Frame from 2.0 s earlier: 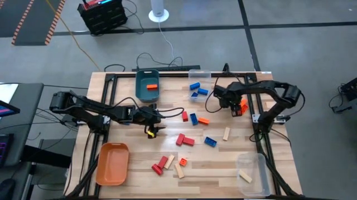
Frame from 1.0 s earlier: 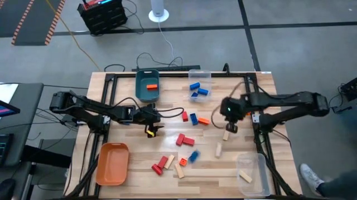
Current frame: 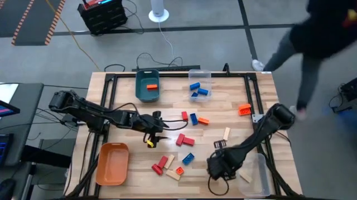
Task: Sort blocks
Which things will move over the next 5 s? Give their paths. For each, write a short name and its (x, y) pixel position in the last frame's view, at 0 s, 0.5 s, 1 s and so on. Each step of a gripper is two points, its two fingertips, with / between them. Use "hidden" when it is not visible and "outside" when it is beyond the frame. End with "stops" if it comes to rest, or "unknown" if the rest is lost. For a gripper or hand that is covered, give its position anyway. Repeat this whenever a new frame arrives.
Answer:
robot's left gripper: (169, 128)/(168, 138) (166, 129)/(166, 139) (164, 129)/(164, 138) (162, 124)/(162, 134) (160, 124)/(160, 134) (161, 124)/(161, 134) (161, 124)/(161, 134) (160, 124)/(160, 134) (158, 124)/(158, 134) stops
robot's right gripper: (222, 164)/(220, 156) (233, 170)/(227, 161) (228, 165)/(226, 162) (218, 150)/(218, 149) (228, 154)/(228, 153) (249, 170)/(249, 169) (253, 164)/(257, 158) (228, 135)/(232, 129) (229, 138)/(226, 129) (232, 134)/(224, 129) (227, 133)/(226, 133)

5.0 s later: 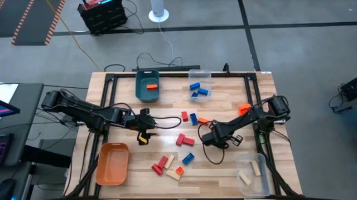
robot's left gripper: (157, 124)/(157, 134) (157, 124)/(157, 133) (158, 124)/(158, 133) (157, 124)/(157, 133) (157, 124)/(157, 133) (158, 124)/(158, 133) (160, 124)/(160, 133) (161, 124)/(161, 133) (161, 123)/(161, 133) (159, 127)/(159, 137) (152, 132)/(152, 141)
robot's right gripper: (227, 133)/(226, 133) (229, 130)/(229, 130) (224, 141)/(220, 134) (227, 141)/(223, 134) (225, 138)/(224, 137) (227, 136)/(227, 135) (245, 157)/(245, 156) (253, 167)/(254, 163) (248, 141)/(251, 135) (207, 119)/(209, 112) (203, 123)/(204, 116)

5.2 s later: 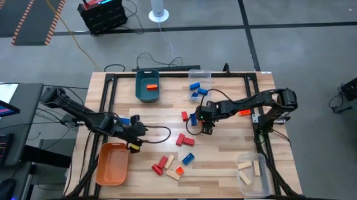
long orange brick: (204, 121) hidden hidden (182, 112) (174, 117) (166, 122) (163, 108) (159, 99) (155, 96) (152, 94) (152, 94)
robot's left gripper: (148, 131)/(148, 141) (145, 129)/(145, 138) (144, 116)/(147, 125) (154, 108)/(154, 117) (164, 116)/(162, 124) (169, 119)/(167, 126) (166, 118)/(166, 121) (150, 85)/(151, 88) (145, 84)/(148, 90) (148, 84)/(152, 92) (148, 98)/(151, 106)
robot's right gripper: (202, 124)/(204, 117) (203, 126)/(205, 119) (200, 118)/(200, 117) (182, 116)/(182, 115) (169, 122)/(168, 120) (167, 126)/(167, 125) (174, 120)/(173, 116) (189, 109)/(191, 104) (188, 130)/(188, 124) (188, 145)/(189, 137) (189, 145)/(191, 138)

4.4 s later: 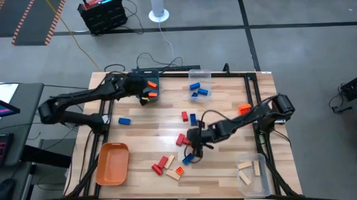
red block: (189, 142) (189, 137) (189, 132) (185, 127) (172, 121) (168, 119) (157, 127) (146, 136) (135, 149) (125, 162) (118, 170)
robot's left gripper: (147, 83)/(151, 91) (148, 96)/(151, 104) (154, 108)/(154, 117) (159, 111)/(159, 121) (167, 113)/(167, 124) (171, 114)/(170, 125) (172, 115)/(172, 120) (153, 130)/(153, 135) (117, 151)/(118, 156) (113, 150)/(115, 157) (121, 140)/(123, 148)
robot's right gripper: (188, 144)/(189, 137) (189, 145)/(190, 137) (190, 142)/(190, 138) (185, 130)/(185, 128) (174, 124)/(174, 122) (172, 120)/(172, 118) (172, 122)/(172, 118) (192, 129)/(193, 122) (191, 130)/(192, 123) (190, 128)/(190, 122) (195, 124)/(196, 118)

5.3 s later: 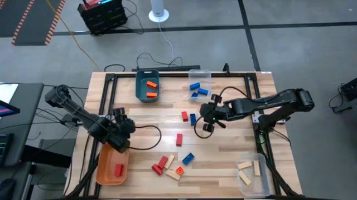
blue toy brick: (124, 121) hidden hidden hidden (122, 124) (134, 119) (154, 110) (173, 101) (174, 100) (176, 99) (177, 98)
robot's left gripper: (130, 120)/(131, 128) (126, 118)/(127, 125) (127, 119)/(125, 127) (124, 119)/(122, 128) (123, 123)/(123, 127) (134, 118)/(134, 123) (162, 106)/(162, 111) (176, 99)/(176, 105) (179, 93)/(180, 99) stops
robot's right gripper: (201, 116)/(203, 110) (191, 123)/(192, 117) (190, 128)/(191, 122) (189, 129)/(190, 122) (189, 129)/(189, 123) (193, 129)/(193, 122) (196, 120)/(197, 114) (183, 109)/(185, 103) (179, 105)/(182, 98) (178, 101)/(182, 93) (181, 95)/(185, 88)

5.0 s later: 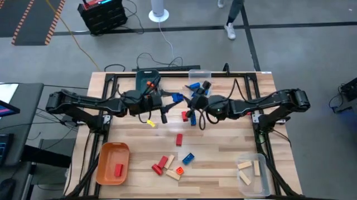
blue toy brick: (177, 98) (177, 99) (177, 100) (177, 100) (182, 95) (188, 89) (195, 88) (199, 95) stops
robot's left gripper: (179, 94)/(181, 100) (179, 96)/(181, 102) (180, 98)/(181, 104) (179, 96)/(181, 104) (178, 94)/(180, 106) (172, 99)/(174, 110) (165, 109)/(166, 119) (162, 114)/(162, 124) stops
robot's right gripper: (181, 95)/(185, 88) (180, 102)/(183, 95) (177, 105)/(180, 97) (178, 103)/(179, 100) (179, 102)/(180, 100) (194, 89)/(195, 87) (202, 91)/(204, 88) (209, 96)/(212, 90) (238, 116)/(239, 109) (243, 111)/(244, 105) (245, 112)/(245, 107)

